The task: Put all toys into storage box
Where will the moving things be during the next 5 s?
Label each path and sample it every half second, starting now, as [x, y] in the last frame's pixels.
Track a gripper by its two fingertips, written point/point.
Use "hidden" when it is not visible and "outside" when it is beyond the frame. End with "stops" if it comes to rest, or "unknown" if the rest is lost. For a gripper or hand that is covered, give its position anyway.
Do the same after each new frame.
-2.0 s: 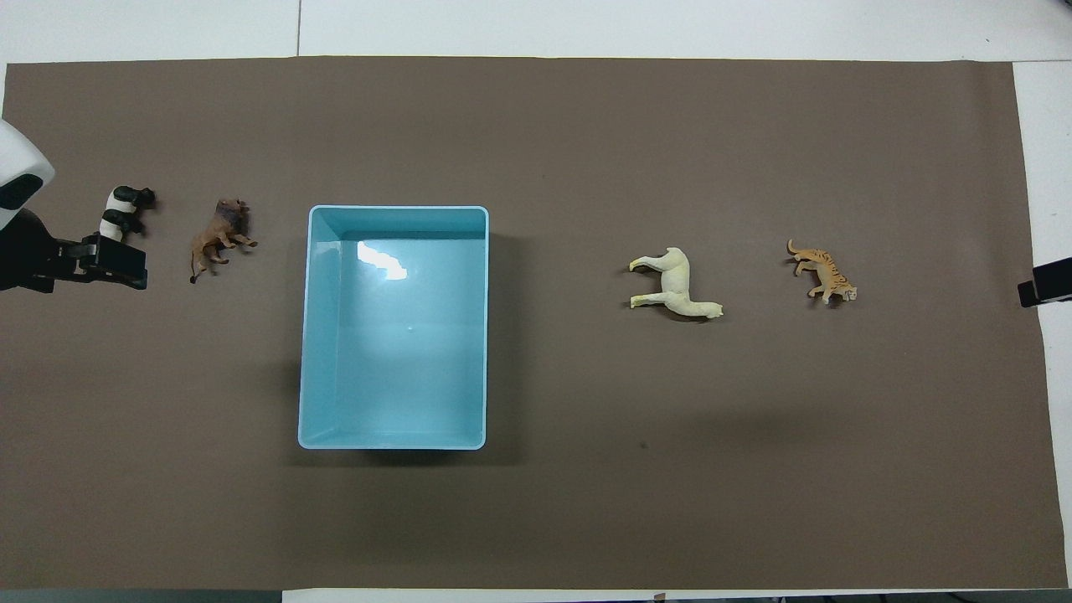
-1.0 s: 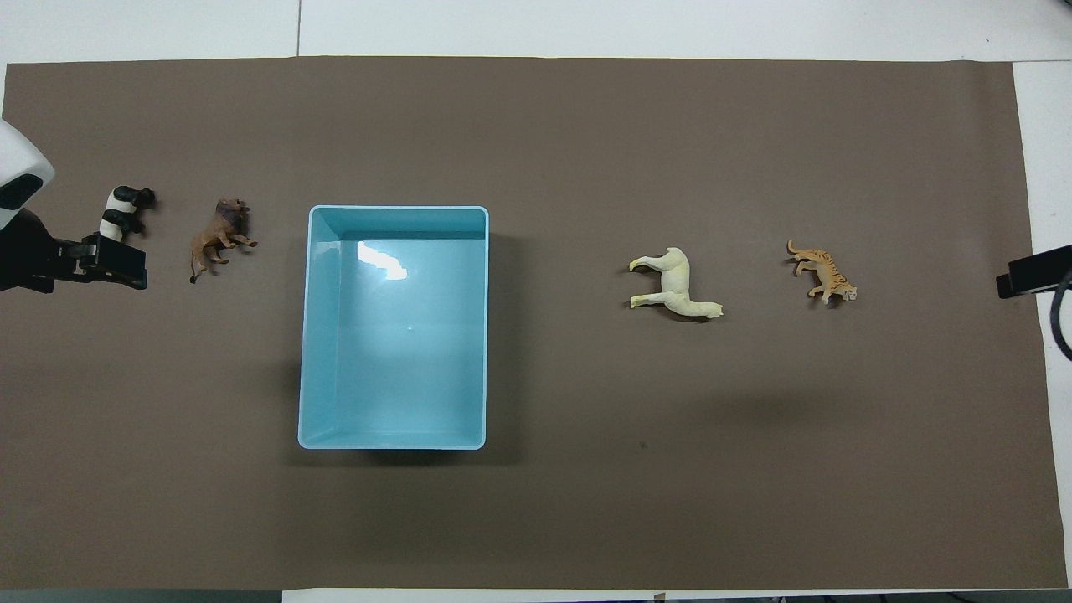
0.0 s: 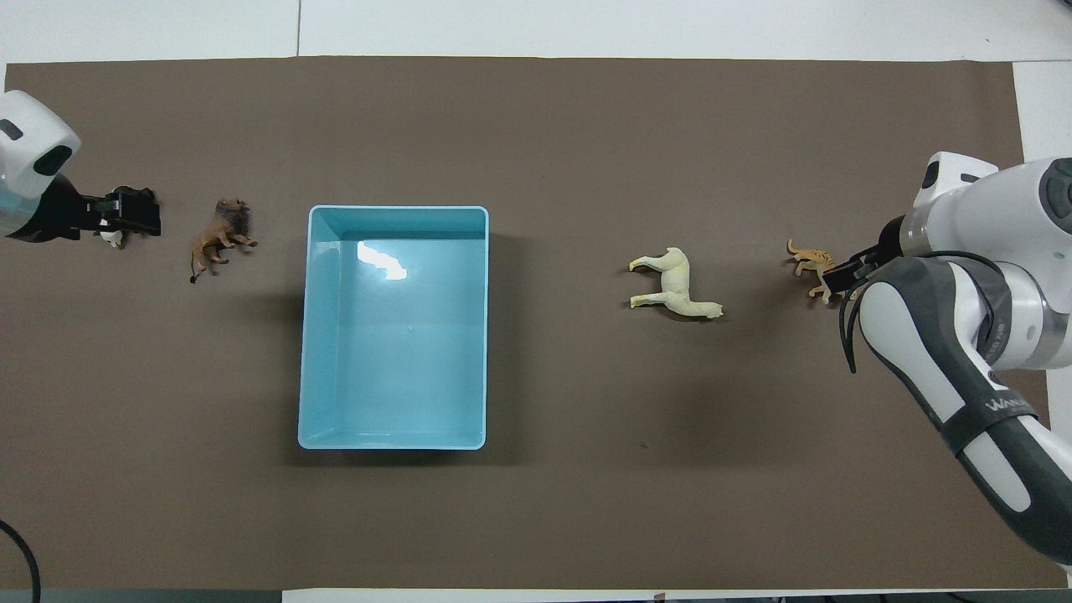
brown toy lion: [221, 236] [221, 236] [221, 236] [221, 236] [221, 236] [218, 241] [222, 234] [277, 284] [390, 337] stops
orange toy tiger: [824, 273] [824, 273] [824, 273] [824, 273] [827, 269] [902, 220] [967, 221] [983, 231] [939, 231] [759, 251] [544, 287]
robot's left gripper: [147, 226]/[70, 231] [196, 203]/[130, 207] [207, 202]/[142, 205] [226, 195]/[165, 198] [244, 203]/[186, 205] [246, 216]/[205, 217] [246, 214]/[218, 218] [292, 248]/[260, 261] [392, 293]/[348, 316] [346, 253]/[285, 280] [209, 208]/[141, 207]
robot's right gripper: [884, 245]/[830, 276] [869, 244]/[819, 277] [853, 249]/[806, 281] [839, 261]/[810, 277] [831, 263]/[814, 273] [908, 202]/[885, 213] [982, 219]/[954, 229] [991, 229]/[962, 239] [951, 230]/[921, 237] [778, 249]/[746, 250] [564, 296]/[534, 294]

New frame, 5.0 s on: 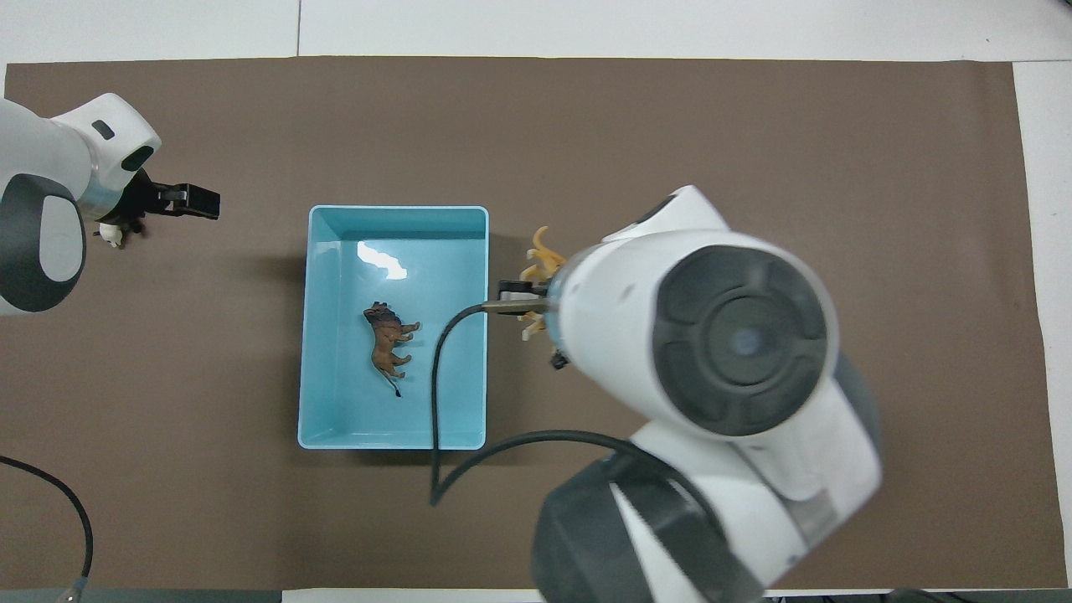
black and white toy panda: [122, 216] [122, 216] [122, 216] [122, 216] [124, 215] [145, 202] [212, 208] [331, 281] [345, 308] stops
orange toy tiger: [551, 288] [402, 255] hidden hidden [372, 288] [372, 288] [372, 288] [372, 288] [411, 296] stops
cream toy llama: hidden [673, 286] [673, 286] [673, 286] [673, 286] [673, 286] [674, 286] [677, 285] [682, 286] [646, 258] [419, 268]
robot's left gripper: [211, 210]/[143, 210] [166, 176]/[102, 164] [145, 183]/[82, 174] [159, 199]/[100, 191] [149, 206]/[94, 200] [144, 205]/[119, 204] [242, 175]/[214, 181] [345, 263]/[314, 274] [341, 263]/[278, 287] [267, 255]/[192, 275] [167, 286]/[78, 285]
robot's right gripper: [576, 295]/[545, 293] [430, 252]/[402, 250] [419, 275]/[368, 270] [548, 247]/[475, 233] [678, 213]/[611, 210] [714, 264]/[653, 264] [715, 275]/[657, 279] [699, 273]/[662, 277] [693, 278]/[667, 281] [649, 245]/[616, 244] [415, 280]/[379, 274]

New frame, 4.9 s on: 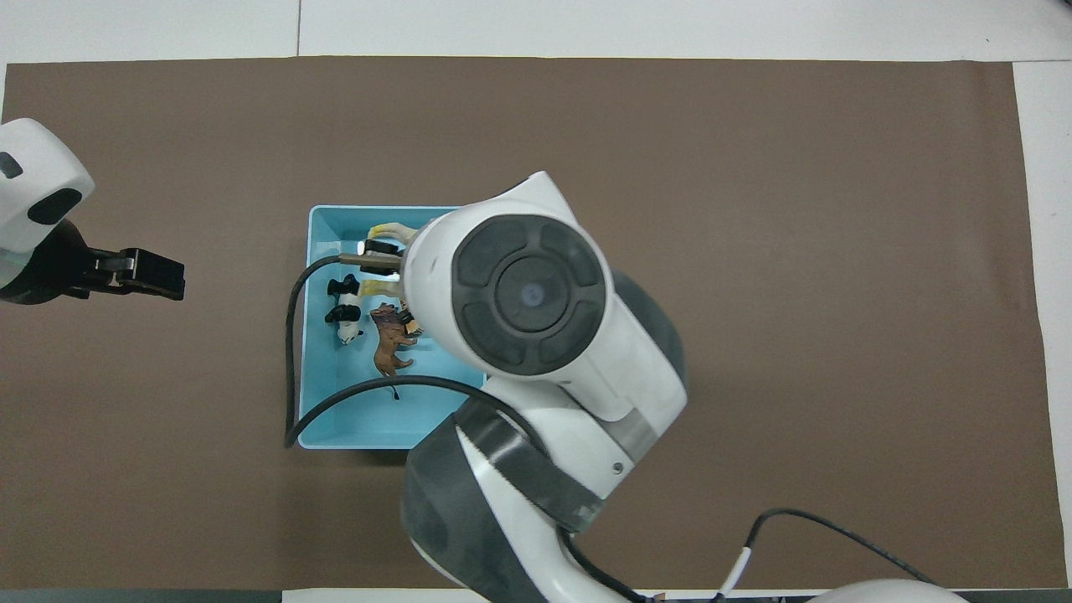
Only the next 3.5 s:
orange toy tiger: [412, 296] hidden hidden [434, 291] stops
cream toy llama: [419, 268] hidden [370, 340] stops
robot's right gripper: [443, 269]/[407, 263] [371, 312]/[330, 304] [435, 282]/[357, 259] [692, 159]/[609, 144] [909, 151]/[821, 156] [1070, 193]/[977, 203] outside/[1035, 278] outside/[1049, 281]

